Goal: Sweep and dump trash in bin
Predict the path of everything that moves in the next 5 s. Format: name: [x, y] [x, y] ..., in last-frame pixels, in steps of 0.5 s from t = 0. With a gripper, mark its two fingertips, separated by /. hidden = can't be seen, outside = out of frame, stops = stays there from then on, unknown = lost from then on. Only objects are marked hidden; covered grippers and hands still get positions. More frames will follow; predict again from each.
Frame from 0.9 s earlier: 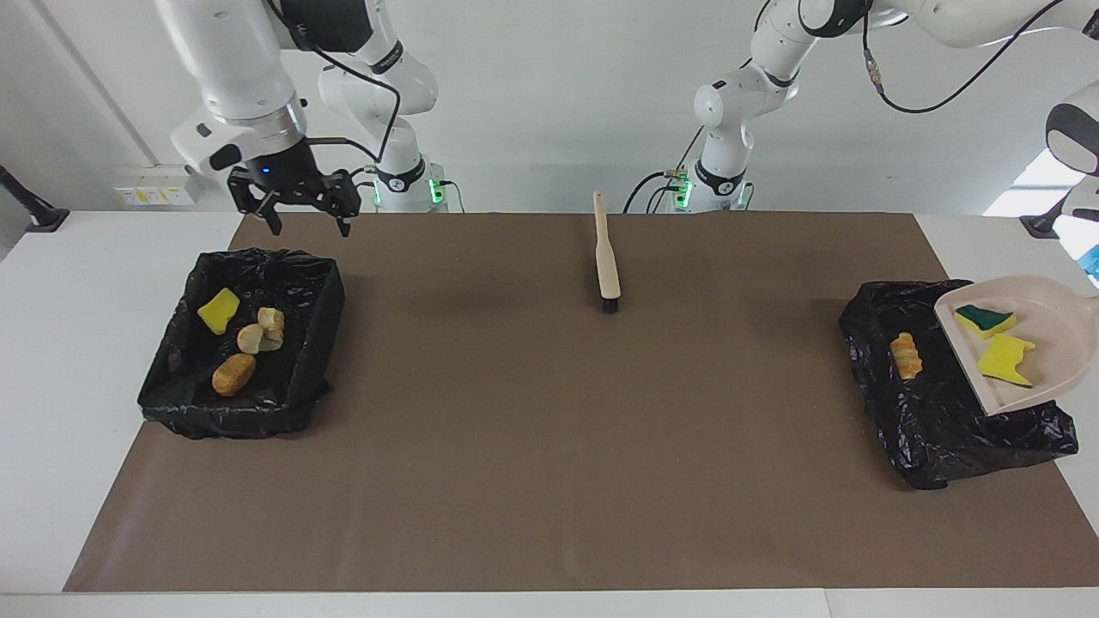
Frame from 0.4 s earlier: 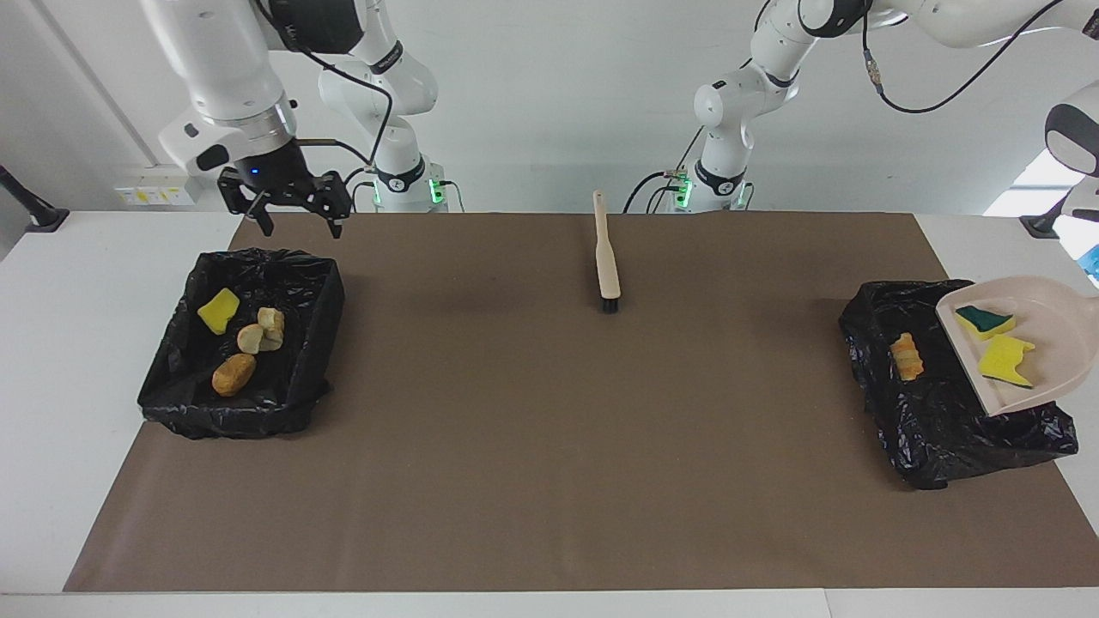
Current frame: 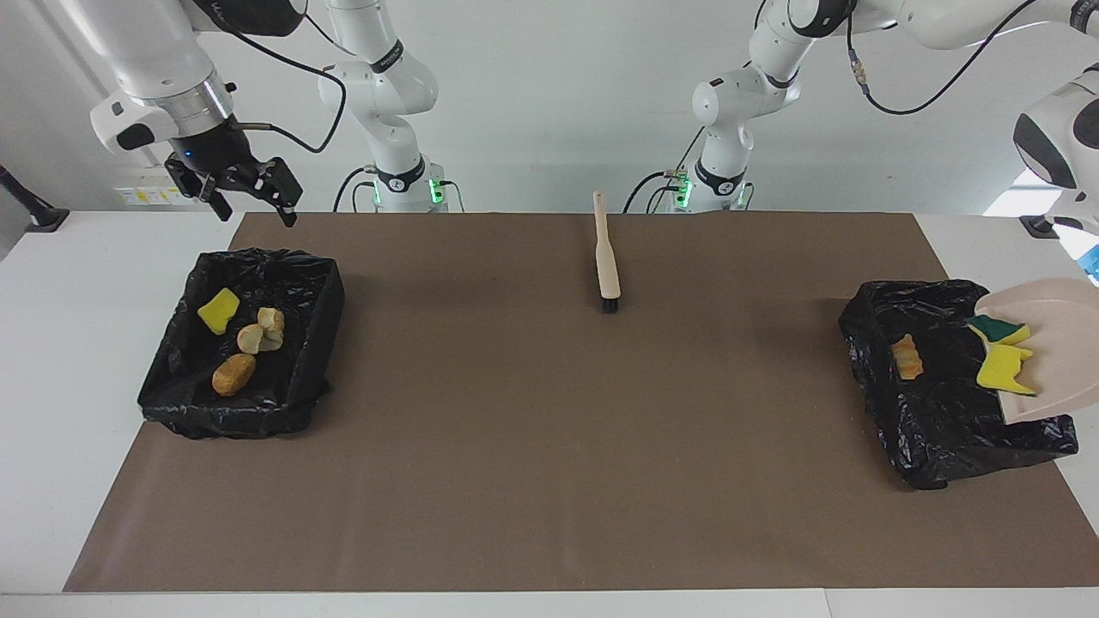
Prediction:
beige dustpan: [1056, 345] [1048, 342] [980, 326] [897, 328] [797, 351] [692, 374] [625, 410] [616, 418] stops
yellow and green sponge piece: [998, 331] [973, 349] [951, 359] hidden [951, 359] stops
yellow sponge piece: [1003, 369] [993, 393] [1006, 422] stops
robot's left gripper: outside outside [1087, 256]/outside [974, 259]/[993, 272] [829, 264]/[848, 272] [698, 290]/[716, 294] [634, 340]/[650, 344] [623, 344]/[639, 348] [621, 346]/[637, 350] [612, 343]/[656, 352] [689, 335]/[740, 340]

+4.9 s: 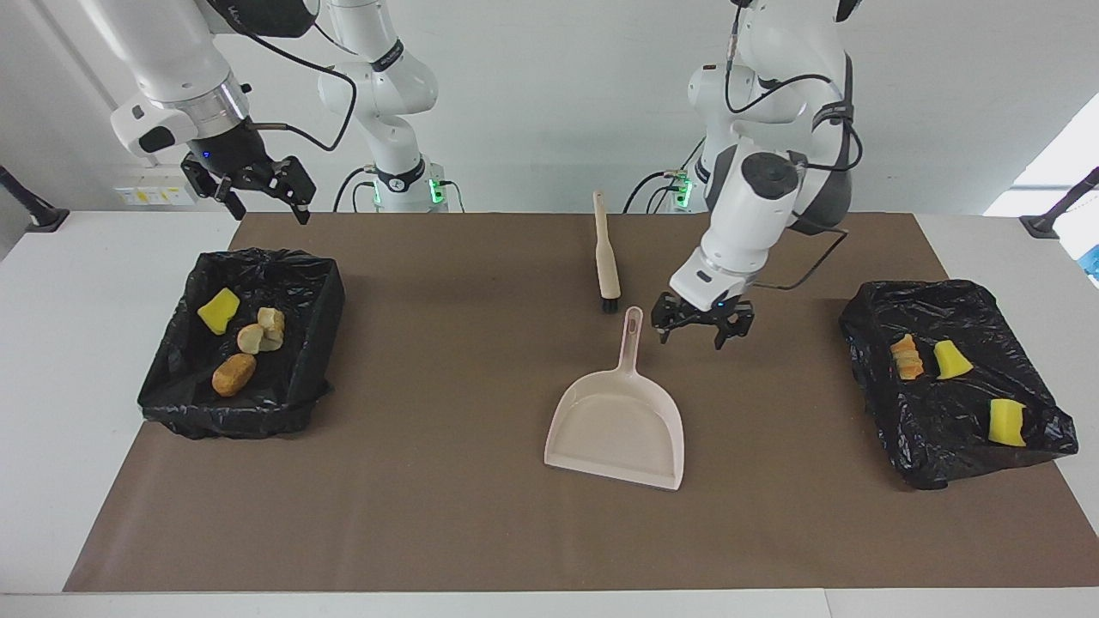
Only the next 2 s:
robot's left gripper: [665, 341]/[715, 346] [772, 303]/[826, 308] [802, 254]/[860, 257] [837, 226]/[899, 226] [833, 225]/[894, 228]

